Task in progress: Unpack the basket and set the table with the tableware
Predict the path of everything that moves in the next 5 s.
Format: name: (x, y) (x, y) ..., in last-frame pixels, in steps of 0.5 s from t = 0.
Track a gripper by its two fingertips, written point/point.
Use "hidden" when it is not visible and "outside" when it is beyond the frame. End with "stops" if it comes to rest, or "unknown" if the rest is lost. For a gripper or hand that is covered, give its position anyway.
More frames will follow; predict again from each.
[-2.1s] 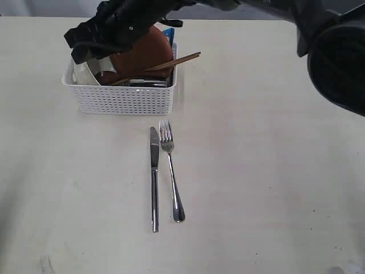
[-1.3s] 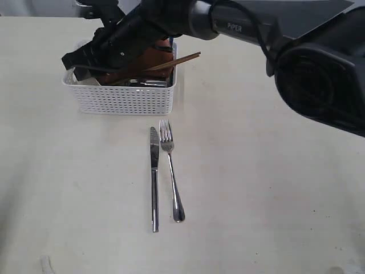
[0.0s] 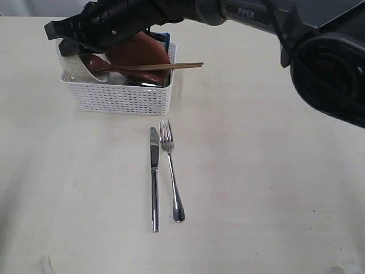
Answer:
white ceramic bowl: (83, 60) (75, 53) (69, 50) (58, 50) (51, 54) (52, 60) (59, 47) (62, 29) (64, 15) (59, 5) (110, 15)
dark wooden spoon: (124, 71) (114, 69) (109, 71) (103, 71) (104, 75) (112, 80) (114, 72) (116, 63) (120, 59) (123, 74) (124, 85)
wooden chopstick: (150, 66) (147, 68) (146, 70) (144, 73) (138, 73) (133, 73) (142, 72) (165, 87) (213, 133) (234, 144) (234, 145)
wooden chopstick: (149, 68) (146, 70) (144, 72) (142, 75) (136, 76) (132, 76) (142, 74) (155, 96) (169, 167) (184, 198) (185, 200)
brown wooden plate: (137, 57) (134, 62) (134, 66) (132, 69) stops
blue snack bag: (139, 47) (136, 48) (135, 50) (132, 51) stops
robot's right gripper: (60, 51)/(62, 51) (51, 43)/(54, 44) (48, 39)/(50, 40) (40, 41)/(42, 41) (29, 54)/(31, 54) (30, 67)/(33, 67) (48, 35)/(50, 35) (38, 13)/(40, 13) outside outside outside

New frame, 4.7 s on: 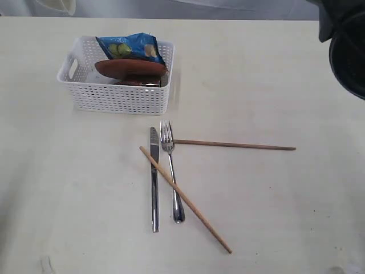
white ceramic bowl: (56, 1) (145, 24) (232, 82) (288, 135) (231, 157) (230, 160) (231, 161) (231, 158) stops
robot's right gripper: outside (121, 23)/(123, 22) (256, 70)/(259, 69) (265, 140)/(267, 139) (205, 179)/(207, 177) (208, 177)/(210, 175) (198, 179)/(215, 162) (126, 55)/(144, 52) (118, 79)/(139, 79) (128, 82)/(148, 81) (123, 83)/(143, 83)

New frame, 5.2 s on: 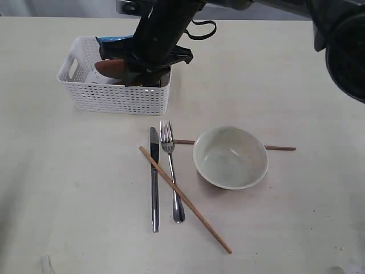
dark wooden spoon: (124, 85) (128, 79) (125, 62) (131, 30) (228, 86) (268, 152) (254, 143) (253, 141) (234, 186) stops
blue snack bag: (131, 50) (130, 58) stops
robot's right gripper: (124, 84)/(143, 84) (126, 82)/(136, 82) (122, 57)/(132, 57) (133, 22)/(144, 21) (231, 71)/(241, 67) (277, 144)/(287, 139) (259, 137)/(268, 133) (256, 135)/(265, 131) (273, 109)/(286, 107) (294, 116)/(313, 110) (291, 120)/(304, 109)

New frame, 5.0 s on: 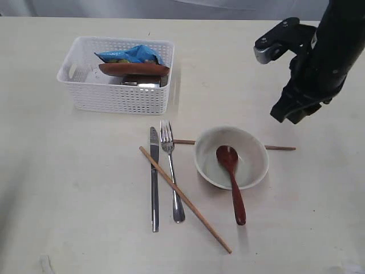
wooden chopstick: (234, 145) (234, 145) (234, 145) (252, 129) (274, 109) (295, 89) (274, 37) (244, 121) (241, 160) (233, 169) (226, 173)
robot's right gripper: (291, 120)/(304, 109) (284, 148)/(288, 133) (278, 159)/(282, 144) (280, 152)/(281, 148) (306, 148)/(307, 146) (354, 102)/(354, 99) (354, 22)/(354, 19) (285, 59)/(282, 57) (263, 94)/(260, 93) (251, 108)/(248, 108) (241, 115)/(239, 114)

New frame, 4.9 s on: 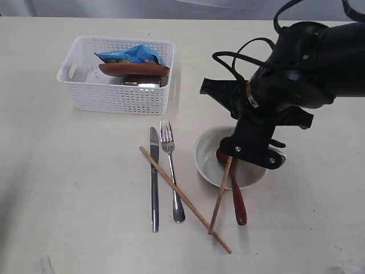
wooden chopstick: (227, 174) (222, 169) (221, 166) (220, 168) (218, 167) stops
robot's right gripper: (245, 115)/(242, 114) (238, 120)/(236, 119) (249, 123)/(246, 122) (249, 125)/(246, 124) (255, 130)/(237, 117) (275, 123)/(263, 103) (245, 80)/(266, 66) (137, 163)/(158, 146) (125, 156)/(143, 142) (135, 160)/(150, 146) (137, 162)/(148, 151)

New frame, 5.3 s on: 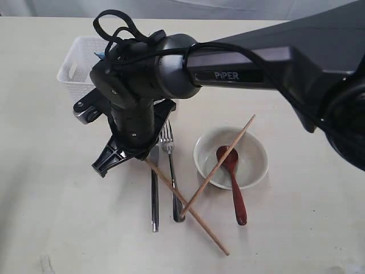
wooden chopstick: (182, 202) (179, 206) (182, 204) (179, 203) (175, 201) (138, 202) (108, 172) (122, 141) (158, 146) (194, 150) (215, 146)
robot's right gripper: (141, 156)/(141, 156) (135, 167)/(147, 155) (136, 169)/(153, 152) (143, 163)/(146, 160) (132, 157)/(136, 154) (85, 170)/(88, 166) (24, 165)/(26, 160) (63, 126)/(62, 121) (144, 148)/(141, 144) (175, 187)/(172, 184) (178, 184)/(174, 181)

